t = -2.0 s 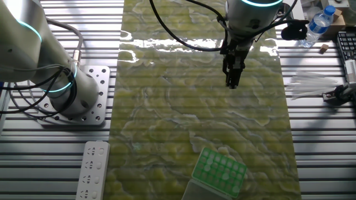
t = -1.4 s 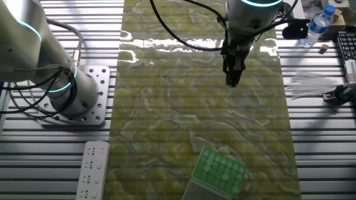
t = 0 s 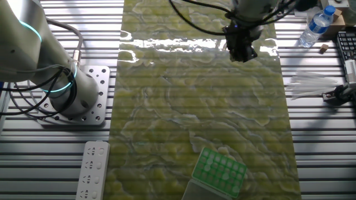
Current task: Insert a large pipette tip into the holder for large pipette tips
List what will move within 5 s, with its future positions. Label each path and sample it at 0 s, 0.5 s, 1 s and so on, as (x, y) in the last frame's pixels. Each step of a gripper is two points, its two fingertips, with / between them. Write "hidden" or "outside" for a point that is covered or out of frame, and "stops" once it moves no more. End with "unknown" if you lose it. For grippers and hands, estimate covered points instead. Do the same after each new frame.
gripper: (234, 60)/(234, 60) (236, 58)/(236, 58) (236, 58)/(236, 58) (236, 57)/(236, 57) (236, 57)/(236, 57) (236, 57)/(236, 57) (236, 57)/(236, 57) (235, 56)/(235, 56) (235, 56)/(235, 56) (232, 48)/(238, 51) (230, 43)/(235, 46)

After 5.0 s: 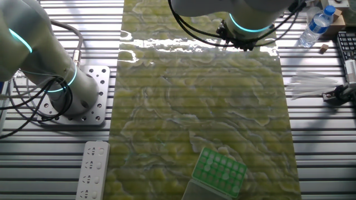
gripper: (230, 43)/(235, 46) (229, 42)/(234, 45) (229, 42)/(234, 45) (229, 42)/(233, 46) (229, 42)/(233, 46) (230, 38)/(239, 44) (229, 36)/(238, 43) (227, 39)/(235, 46) (223, 41)/(231, 47) stops

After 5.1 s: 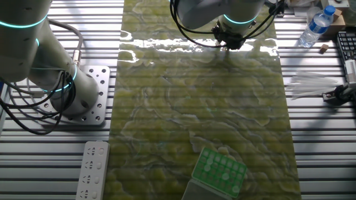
large translucent pipette tip: (226, 44) (226, 44) (226, 45) (230, 44) (239, 42) (248, 41) (257, 40) (259, 40) (259, 39) (259, 44) (256, 69)
gripper: (220, 43)/(228, 49) (222, 45)/(226, 48) (222, 45)/(226, 47) (227, 41)/(229, 42) (237, 40)/(239, 41) (250, 42)/(253, 43) (255, 45)/(259, 46) (256, 45)/(259, 46) (255, 46)/(258, 46) (256, 51)/(260, 52) (253, 75)/(257, 76)

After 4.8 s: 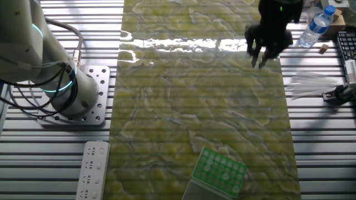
large translucent pipette tip: (260, 58) (251, 86) (249, 90) (248, 93) (248, 93) (247, 94) (245, 113) (241, 134) (239, 147) stops
gripper: (255, 65)/(258, 65) (247, 91)/(251, 91) (244, 98)/(248, 99) (243, 98)/(247, 99) (243, 98)/(247, 99) (243, 99)/(247, 100) (242, 123)/(246, 124) (237, 146)/(241, 146) (236, 152)/(240, 152) stops

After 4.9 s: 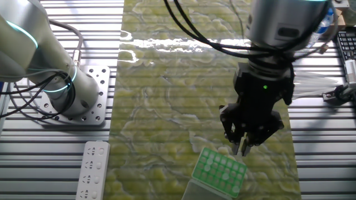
large translucent pipette tip: (241, 148) (240, 149) (241, 149) (239, 161) (236, 169) (234, 175) (232, 178) (228, 178) (226, 177) (225, 176) (223, 174)
gripper: (237, 151)/(242, 152) (237, 151)/(242, 151) (238, 151)/(242, 152) (235, 166)/(240, 167) (236, 176)/(241, 176) (231, 183)/(236, 183) (228, 188)/(233, 188) (223, 187)/(227, 188) (223, 187)/(228, 188) (220, 186)/(225, 186) (218, 185)/(223, 186)

